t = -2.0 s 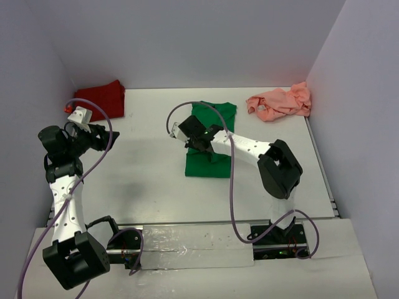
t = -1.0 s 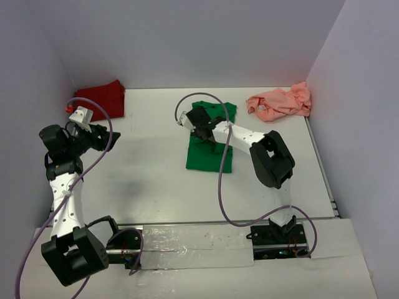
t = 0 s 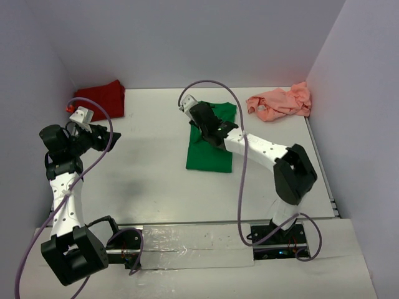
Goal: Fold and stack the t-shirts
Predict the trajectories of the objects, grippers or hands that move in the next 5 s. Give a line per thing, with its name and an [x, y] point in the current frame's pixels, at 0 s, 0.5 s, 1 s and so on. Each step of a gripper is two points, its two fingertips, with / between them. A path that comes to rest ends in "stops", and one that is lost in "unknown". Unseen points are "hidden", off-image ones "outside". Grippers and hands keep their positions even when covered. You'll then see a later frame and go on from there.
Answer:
robot's right gripper: [210, 120]/[210, 120] [209, 153]/[209, 153] [211, 160]/[211, 160] [213, 147]/[213, 147] [215, 141]/[215, 141] [229, 128]/[229, 128] [221, 129]/[221, 128] [215, 157]/[219, 147] [216, 178]/[218, 169] [215, 165]/[216, 159] [216, 166]/[216, 166]

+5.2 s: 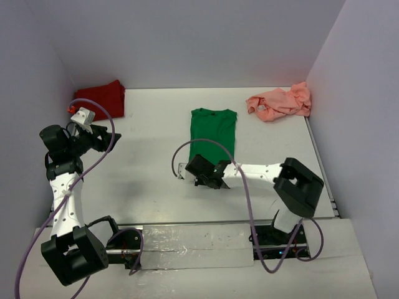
green t-shirt: [212, 142] [205, 160] [205, 150] [205, 149] [205, 146] [205, 149] [206, 155] [206, 158] [206, 158] [206, 155] [207, 149]
robot's right gripper: [213, 174]/[213, 174] [210, 178]/[210, 178] [211, 131]/[211, 131] [208, 129]/[208, 129] [207, 125]/[213, 115] [202, 138]/[208, 128] [208, 158]/[213, 149] [207, 164]/[211, 152] [204, 177]/[206, 164] [209, 191]/[210, 178] [205, 173]/[206, 164]

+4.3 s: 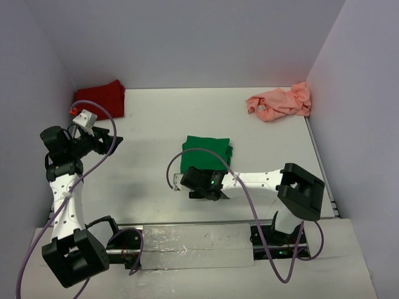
green t-shirt: [206, 158] [207, 152] [208, 146] [197, 138] [182, 127] [167, 117] [154, 110] [155, 116] [166, 132] [173, 139] [175, 136]
robot's right gripper: [209, 188]/[210, 175] [206, 180]/[206, 169] [208, 163]/[208, 163] [188, 146]/[188, 146] [179, 117]/[179, 117] [165, 119]/[165, 119] [153, 95]/[153, 95] [163, 82]/[163, 82] [192, 105]/[192, 105] [208, 123]/[208, 123] [187, 146]/[187, 146]

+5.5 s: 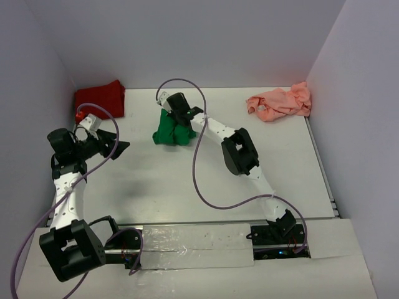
green t-shirt: [174, 128] [175, 128] [178, 130] [184, 136] [189, 143] [194, 144] [196, 144] [189, 149] [181, 156] [164, 173] [164, 173]
robot's left gripper: [119, 135]/[129, 142] [121, 135]/[131, 143] [121, 135]/[131, 143] [121, 135]/[131, 144] [122, 136]/[132, 145] [122, 136]/[132, 145] [122, 135]/[132, 144] [121, 134]/[132, 143] [121, 134]/[131, 142] [118, 133]/[129, 141] [130, 137]/[137, 141]
robot's right gripper: [183, 117]/[184, 115] [182, 117]/[191, 108] [168, 106]/[177, 97] [175, 135]/[182, 127] [199, 149]/[199, 149] [198, 151]/[204, 144] [184, 127]/[191, 120] [187, 140]/[193, 134] [170, 155]/[175, 151] [143, 158]/[147, 152] [174, 107]/[182, 100]

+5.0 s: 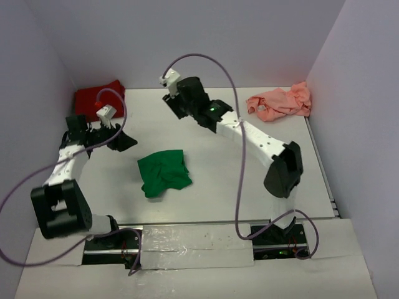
green t-shirt: [164, 173] [164, 173] [164, 173] [164, 179] [164, 145] [148, 115] [138, 99] [134, 94] [124, 93] [107, 91] [104, 95]
robot's left gripper: [130, 137]/[137, 141] [153, 142]/[156, 148] [159, 154]/[161, 159] [159, 167]/[160, 168] [154, 133]/[154, 133] [137, 115]/[138, 115] [124, 95]/[124, 95] [122, 90]/[122, 90] [108, 90]/[108, 90] [89, 90]/[89, 90] [80, 103]/[85, 101]
robot's right gripper: [174, 107]/[182, 100] [226, 109]/[236, 102] [237, 117]/[246, 111] [238, 115]/[248, 110] [241, 119]/[251, 114] [242, 121]/[251, 116] [242, 126]/[251, 121] [241, 130]/[250, 125] [239, 133]/[248, 128] [238, 136]/[246, 131] [238, 136]/[246, 132]

